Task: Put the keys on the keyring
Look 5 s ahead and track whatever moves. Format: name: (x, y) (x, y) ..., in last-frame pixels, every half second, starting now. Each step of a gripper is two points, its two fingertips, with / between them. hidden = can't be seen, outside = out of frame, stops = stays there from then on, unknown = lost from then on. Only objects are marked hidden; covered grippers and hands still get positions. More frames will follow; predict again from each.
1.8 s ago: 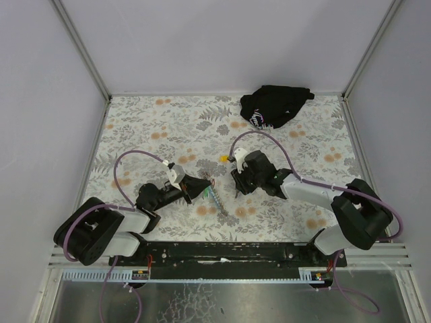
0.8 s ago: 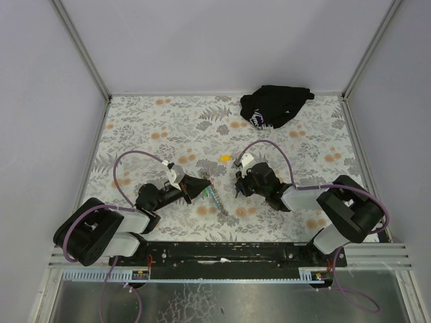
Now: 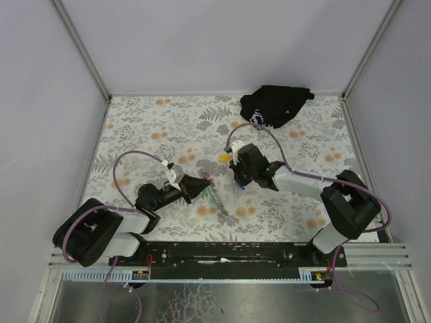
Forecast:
key with blue tag: (240, 187) (257, 198) (255, 193) (256, 193) (255, 195) (246, 187) (246, 185) stops
robot's right gripper: (236, 178)/(236, 178) (253, 191)/(253, 191) (253, 186)/(254, 186) (252, 191)/(263, 187) (249, 200)/(260, 198) (230, 189)/(240, 186) (242, 181)/(253, 177) (245, 194)/(256, 191) (230, 185)/(240, 183) (231, 172)/(243, 170) (241, 176)/(252, 173)

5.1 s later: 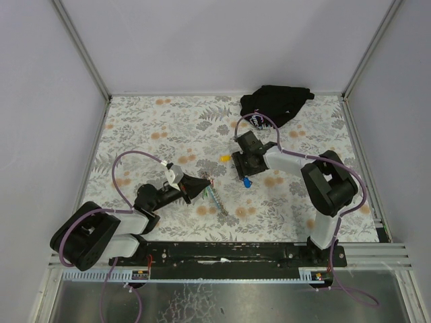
key with blue tag: (246, 182) (250, 181) (257, 183) (260, 188) (260, 188) hidden (251, 192) stops
robot's right gripper: (241, 177)/(252, 173) (243, 178)/(255, 174) (253, 179)/(263, 176) (255, 185)/(265, 182) (257, 191)/(265, 189) (250, 194)/(257, 192) (248, 193)/(252, 192) stops

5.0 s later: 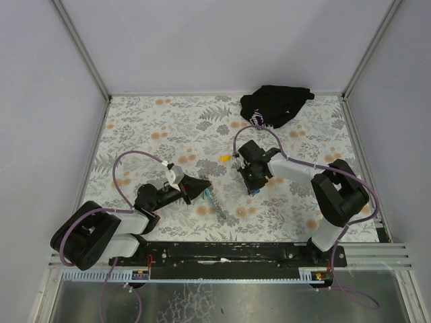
large keyring with blue handle and tagged keys: (213, 199) (213, 199) (211, 200) (207, 204) (200, 211) (200, 211) (204, 208) (217, 202) (230, 195) stops
robot's left gripper: (210, 181)/(211, 182) (210, 181)/(211, 182) (210, 181)/(211, 182) (210, 181)/(211, 181) (207, 176)/(210, 179) (172, 165)/(191, 170) (164, 172)/(184, 168) (167, 174)/(187, 172) (182, 186)/(198, 186) (203, 204)/(210, 205) (211, 206)/(214, 206)
robot's right gripper: (250, 192)/(250, 192) (250, 193)/(252, 192) (252, 196)/(256, 193) (250, 193)/(253, 190) (247, 195)/(252, 191) (220, 198)/(226, 192) (209, 203)/(216, 197) (232, 188)/(238, 184) (227, 193)/(232, 188) (233, 197)/(238, 191) (233, 195)/(239, 190)

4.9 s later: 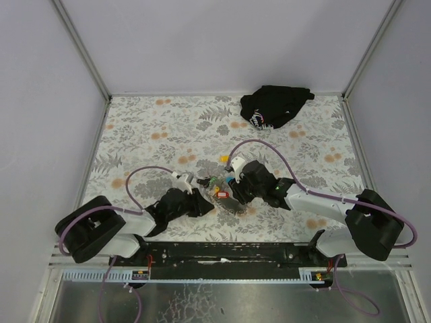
large keyring with blue handle and tagged keys: (228, 194) (228, 194) (228, 194) (228, 194) (228, 194) (228, 194) (227, 193) (224, 197) (223, 199) (224, 202) (228, 204)
robot's left gripper: (210, 206)/(214, 206) (213, 202)/(216, 201) (217, 201)/(220, 201) (217, 200)/(219, 200) (218, 200)/(219, 200) (217, 200)/(217, 200) (218, 190)/(218, 190) (219, 183)/(219, 183) (221, 186)/(221, 186) (222, 186)/(222, 186) (224, 188)/(224, 189)
robot's right gripper: (233, 195)/(239, 190) (234, 195)/(239, 190) (233, 195)/(238, 189) (233, 195)/(238, 189) (233, 195)/(238, 189) (233, 195)/(238, 189) (229, 192)/(237, 181) (228, 181)/(237, 170) (227, 185)/(234, 175) (225, 187)/(229, 179) (225, 188)/(227, 182)

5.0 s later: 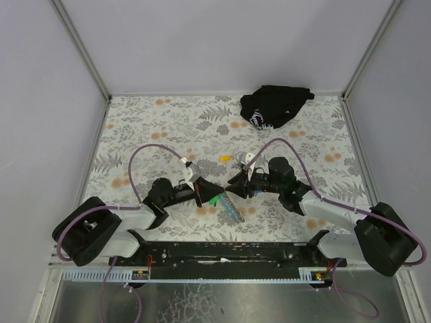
large keyring with blue handle and tagged keys: (228, 205) (227, 206) (225, 207) (222, 205) (222, 199) (227, 202) (227, 204) (227, 205) (224, 205) stops
robot's left gripper: (224, 188)/(224, 189) (223, 188)/(223, 188) (225, 192)/(225, 192) (223, 187)/(224, 191) (215, 178)/(218, 184) (218, 187)/(220, 193) (223, 187)/(224, 191) stops
robot's right gripper: (225, 188)/(227, 182) (225, 196)/(227, 190) (224, 195)/(224, 191) (223, 191)/(223, 191) (224, 184)/(224, 184) (229, 190)/(229, 190) (227, 192)/(227, 192) (226, 193)/(226, 193) (229, 187)/(229, 183) (228, 190)/(229, 186) (224, 193)/(224, 189)

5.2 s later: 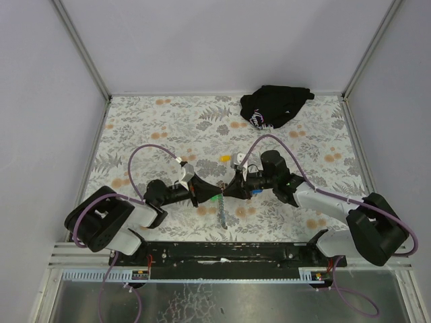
large keyring with blue handle and tagged keys: (222, 206) (222, 206) (228, 199) (228, 204) (224, 207) stops
robot's right gripper: (223, 194)/(223, 192) (223, 193)/(223, 193) (224, 188)/(224, 188) (227, 193)/(227, 193) (226, 194)/(226, 194) (227, 193)/(227, 192) (233, 190)/(234, 186) (234, 188)/(237, 183) (251, 188)/(257, 186) (253, 192)/(257, 191) (252, 193)/(256, 192)

